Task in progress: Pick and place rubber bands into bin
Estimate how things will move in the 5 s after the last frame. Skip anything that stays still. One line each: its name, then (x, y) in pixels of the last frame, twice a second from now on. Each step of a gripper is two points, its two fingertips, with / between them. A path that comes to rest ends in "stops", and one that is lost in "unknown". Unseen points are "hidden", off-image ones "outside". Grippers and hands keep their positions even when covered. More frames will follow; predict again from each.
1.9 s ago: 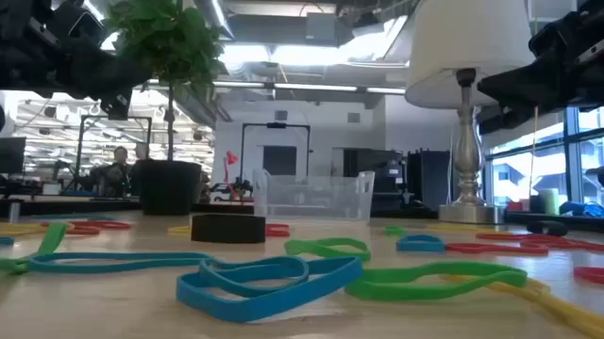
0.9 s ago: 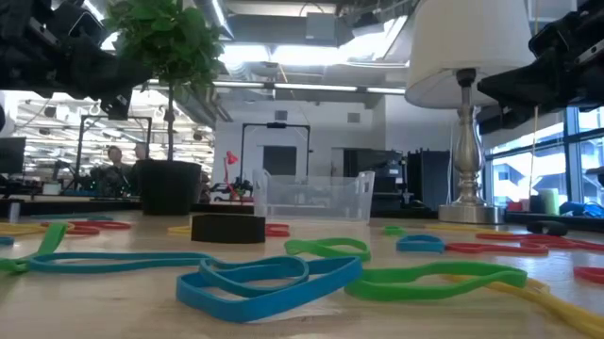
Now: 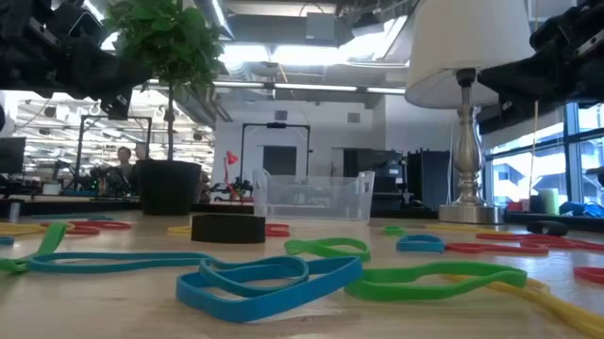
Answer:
red rubber band: (518, 236) (518, 236) (518, 236) (518, 236) (518, 236) (518, 236) (518, 236) (452, 207) (368, 169) (303, 146) (306, 177)
robot's right gripper: (479, 76)/(478, 78) (464, 46)/(464, 46) (442, 100)/(442, 100) (500, 156)/(501, 156) (528, 190)/(536, 193) (545, 241)/(550, 238) (551, 252)/(552, 251) (510, 139)/(510, 139) (363, 80)/(363, 80) (305, 152)/(305, 152) (309, 211)/(309, 211)

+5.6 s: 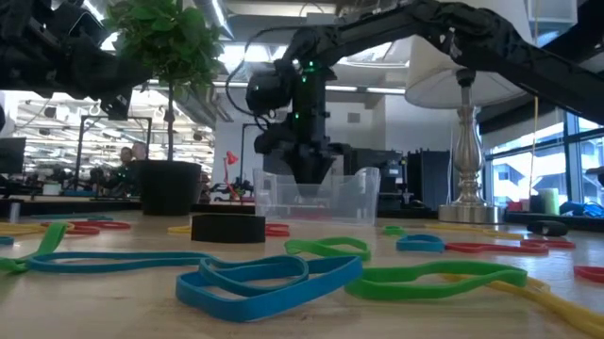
teal rubber band: (73, 218) (73, 218) (73, 218) (73, 218) (73, 218) (73, 218) (73, 218) (72, 217) (102, 193) (179, 134) (256, 97)
robot's left gripper: (151, 76)/(151, 76) (152, 76)/(152, 76) (153, 75)/(153, 74) (153, 51)/(153, 51) (173, 92)/(172, 91) (133, 170)/(131, 170) (104, 203)/(101, 207) (89, 222)/(89, 225) (118, 196)/(118, 196) (180, 135)/(180, 135) (273, 58)/(273, 58)
robot's right gripper: (303, 195)/(311, 194) (320, 127)/(325, 127) (331, 55)/(331, 55) (360, 91)/(360, 91) (459, 124)/(459, 124) (495, 139)/(495, 139) (487, 126)/(487, 126) (468, 115)/(468, 115) (464, 110)/(464, 110) stops

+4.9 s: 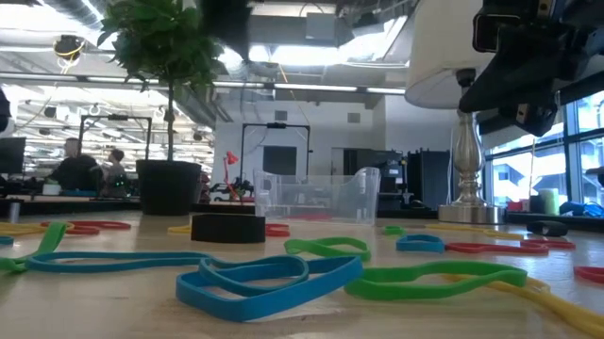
teal rubber band: (242, 87) (312, 140) (330, 165) (337, 182) (343, 200) (334, 210) (330, 215) stops
robot's left gripper: (253, 63)/(253, 63) (317, 104)/(317, 104) (316, 184)/(316, 184) (349, 196)/(349, 196) (364, 190)/(364, 190) (355, 211)/(355, 211) (340, 214)/(340, 214) (335, 213)/(335, 213) (325, 211)/(336, 210) (321, 177)/(329, 177) (327, 126)/(327, 126)
robot's right gripper: (463, 110)/(463, 110) (459, 104)/(459, 104) (459, 101)/(459, 101) (472, 98)/(472, 98) (486, 95)/(486, 95) (485, 93)/(485, 93) (479, 94)/(479, 94) stops

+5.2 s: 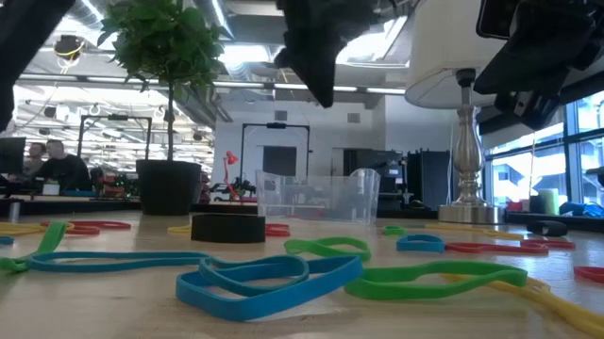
yellow rubber band: (471, 230) (471, 230) (471, 230) (472, 230) (473, 230) (469, 223) (442, 182) (364, 97) (326, 160) (319, 204) (320, 215)
robot's left gripper: (326, 106)/(326, 106) (253, 94)/(253, 94) (178, 88)/(178, 88) (168, 65)/(168, 65) (175, 56)/(175, 56) (180, 61)/(180, 61) stops
robot's right gripper: (479, 90)/(478, 93) (452, 87)/(452, 88) (396, 81)/(397, 81) (457, 158)/(461, 158) (482, 227)/(496, 222) (485, 241)/(488, 240) (451, 157)/(451, 157) (370, 54)/(370, 54) (325, 134)/(325, 134) (336, 185)/(340, 185) (357, 192)/(362, 191)

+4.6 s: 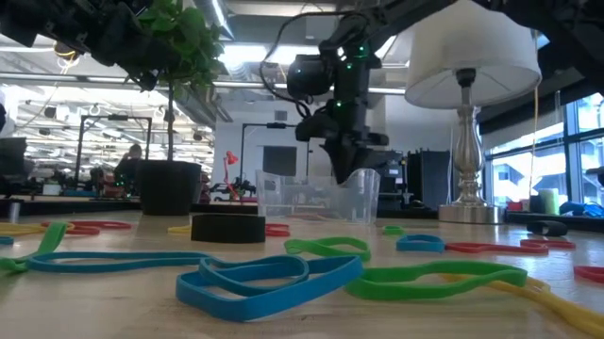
yellow rubber band: (318, 210) (320, 216) (325, 216) stops
wide black rubber band: (228, 228) (228, 228) (228, 228) (228, 228) (228, 228) (228, 228) (228, 228) (228, 228) (226, 226) (248, 180) (305, 108)
robot's left gripper: (180, 61)/(180, 61) (180, 61)/(180, 61) (180, 61)/(180, 61) (181, 63)/(181, 63) (184, 87)/(184, 87) (221, 67)/(220, 67) (191, 72)/(191, 72) (226, 150)/(225, 146) (220, 238)/(218, 240) (243, 150)/(243, 150) (309, 104)/(309, 104)
robot's right gripper: (342, 187)/(346, 187) (365, 194)/(369, 193) (369, 183)/(369, 183) (354, 132)/(354, 132) (424, 105)/(424, 106) (497, 123)/(497, 123) (521, 138)/(521, 139) (519, 134)/(518, 134) (517, 132)/(517, 133) (517, 131)/(516, 132) (501, 123)/(501, 124)

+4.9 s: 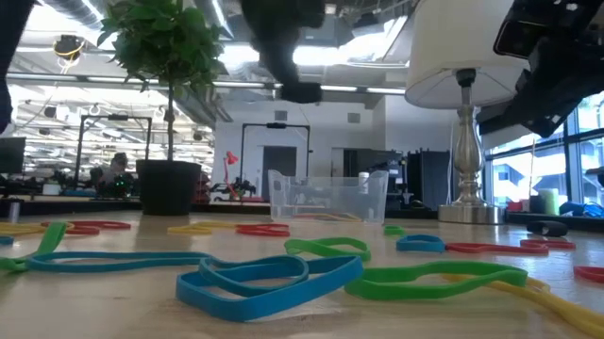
wide black rubber band: (301, 92) (323, 169) (316, 202) (308, 209) stops
robot's left gripper: (298, 96)/(298, 96) (319, 172)/(319, 172) (316, 195)/(316, 196) (322, 131)/(326, 129) (307, 98)/(307, 98) (206, 104)/(207, 104) (171, 81)/(171, 81) (163, 80)/(163, 80) stops
robot's right gripper: (505, 123)/(505, 123) (481, 125)/(481, 125) (468, 129)/(468, 129) (467, 129)/(467, 130) (474, 136)/(474, 137) outside outside outside outside (569, 81)/(569, 81) (356, 70)/(356, 70)

